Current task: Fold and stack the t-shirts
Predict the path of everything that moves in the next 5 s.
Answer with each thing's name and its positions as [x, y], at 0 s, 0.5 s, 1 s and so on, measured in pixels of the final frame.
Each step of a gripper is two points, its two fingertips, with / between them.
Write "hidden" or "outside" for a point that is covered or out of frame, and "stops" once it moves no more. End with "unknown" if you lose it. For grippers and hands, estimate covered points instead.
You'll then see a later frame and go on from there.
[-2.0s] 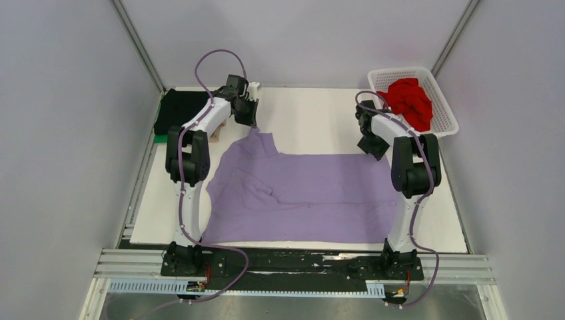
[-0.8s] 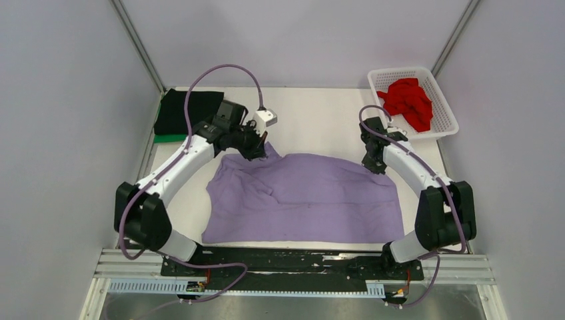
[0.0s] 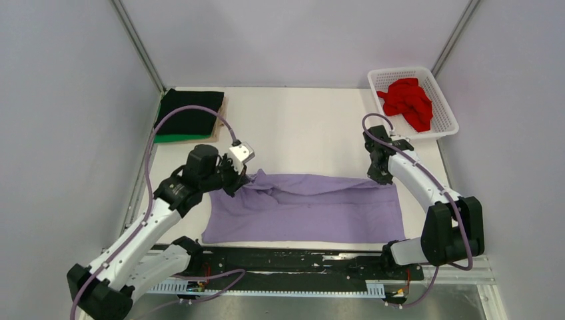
robot's left gripper: [250, 180]/[250, 180] [246, 181]/[246, 181] [242, 178]/[246, 182] [221, 156]/[244, 171] [227, 171]/[247, 161] [231, 185]/[248, 173] stops
robot's right gripper: [381, 182]/[382, 182] [381, 188]/[383, 190] [387, 198]/[397, 204] [351, 166]/[376, 178] [270, 190]/[284, 179] [249, 198]/[260, 182] [243, 221]/[251, 201] [246, 221]/[256, 200] [242, 208]/[254, 193] [246, 204]/[259, 193] [253, 197]/[264, 193]

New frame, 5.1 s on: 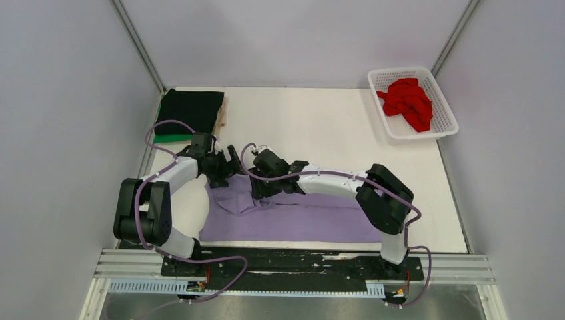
robot's left gripper: [228, 184]/[246, 173] [228, 183]/[246, 173] [228, 183]/[246, 173] [227, 183]/[246, 173] [228, 183]/[246, 173] [228, 183]/[246, 173] [228, 183]/[246, 173] [228, 183]/[246, 173] [228, 184]/[246, 173] [226, 180]/[244, 170] [239, 188]/[258, 179]
robot's right gripper: [254, 195]/[263, 192] [257, 197]/[257, 196] [263, 221]/[263, 220] [270, 234]/[276, 224] [242, 222]/[257, 204] [234, 223]/[250, 206] [227, 223]/[243, 205] [226, 234]/[239, 214] [211, 254]/[219, 231] [235, 224]/[253, 204] [317, 175]/[340, 179]

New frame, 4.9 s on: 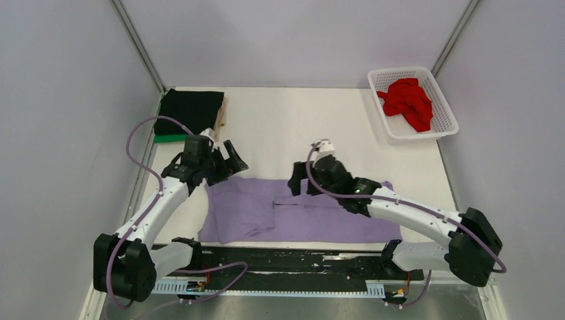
purple t-shirt: [301, 210] [300, 208] [299, 203] [297, 181] [296, 168] stops
robot's left gripper: [228, 177]/[247, 167] [246, 198]/[263, 187] [242, 184]/[258, 171] [267, 127]/[280, 113] [301, 104]/[309, 91] [301, 104]/[314, 95] [289, 110]/[309, 109] [275, 211]/[298, 216] [278, 235]/[296, 239] [284, 238]/[292, 240] [274, 242]/[274, 242]
robot's right gripper: [287, 187]/[311, 182] [354, 173]/[375, 187] [375, 167]/[390, 187] [343, 186]/[359, 203] [300, 241]/[319, 239] [316, 203]/[338, 205] [330, 205]/[350, 213] [333, 221]/[344, 225] [340, 229]/[340, 229] [338, 229]/[339, 229] [330, 243]/[331, 243]

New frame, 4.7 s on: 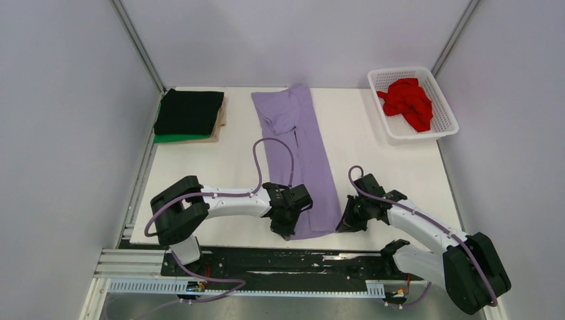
purple t-shirt: [300, 166] [296, 171] [294, 163] [293, 152] [292, 146] [292, 144] [292, 143] [292, 143] [292, 143] [292, 143] [292, 154]
robot's left gripper: [288, 238]/[288, 238] [264, 245]/[264, 245] [273, 226]/[273, 226] [268, 180]/[268, 180] [268, 159]/[268, 159] [266, 149]/[271, 148] [248, 134]/[268, 128] [246, 185]/[267, 180] [253, 191]/[267, 186] [262, 189]/[269, 187] [267, 193]/[267, 193]
robot's right gripper: [337, 230]/[337, 230] [322, 250]/[323, 250] [316, 225]/[316, 226] [317, 177]/[317, 178] [316, 152]/[317, 152] [315, 141]/[317, 143] [319, 128]/[335, 141] [314, 178]/[333, 188] [318, 183]/[327, 188] [319, 186]/[322, 188] [320, 193]/[320, 193]

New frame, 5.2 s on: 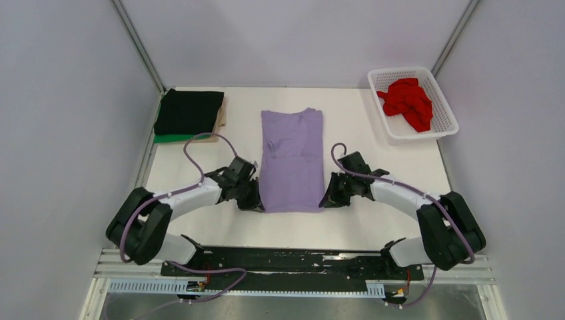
robot's left gripper: [263, 210]/[263, 210] [260, 225]/[260, 225] [256, 181]/[256, 181] [252, 149]/[252, 149] [254, 139]/[254, 139] [253, 140]/[254, 140] [246, 134]/[265, 127] [256, 136]/[274, 128] [262, 134]/[279, 126] [254, 127]/[273, 120] [277, 168]/[293, 163]
robot's right gripper: [320, 205]/[320, 205] [314, 223]/[315, 223] [315, 175]/[316, 175] [318, 146]/[319, 146] [316, 137]/[317, 137] [314, 134]/[317, 135] [307, 128]/[322, 137] [291, 119]/[303, 130] [302, 120]/[313, 134] [304, 118]/[318, 130] [293, 164]/[307, 178]

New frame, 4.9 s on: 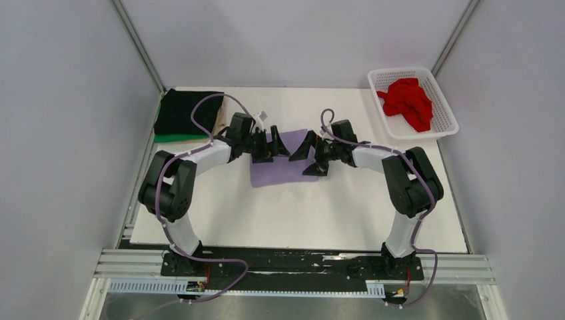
purple t-shirt: [283, 158] [284, 163] [285, 164] [286, 163] [292, 162] [288, 160] [264, 149] [231, 125] [212, 104] [202, 90] [195, 92]
robot's left gripper: [274, 160]/[291, 155] [275, 177]/[292, 175] [248, 172]/[269, 170] [246, 176]/[264, 168] [266, 166]/[275, 163] [270, 162]/[270, 162] [244, 134]/[244, 134] [216, 109]/[216, 109] [206, 83]/[206, 83] [200, 67]/[200, 67] [183, 74]/[183, 74]
robot's right gripper: [290, 158]/[304, 171] [300, 165]/[313, 180] [305, 166]/[322, 177] [326, 148]/[345, 158] [347, 155]/[368, 166] [364, 155]/[386, 168] [367, 157]/[390, 171] stops

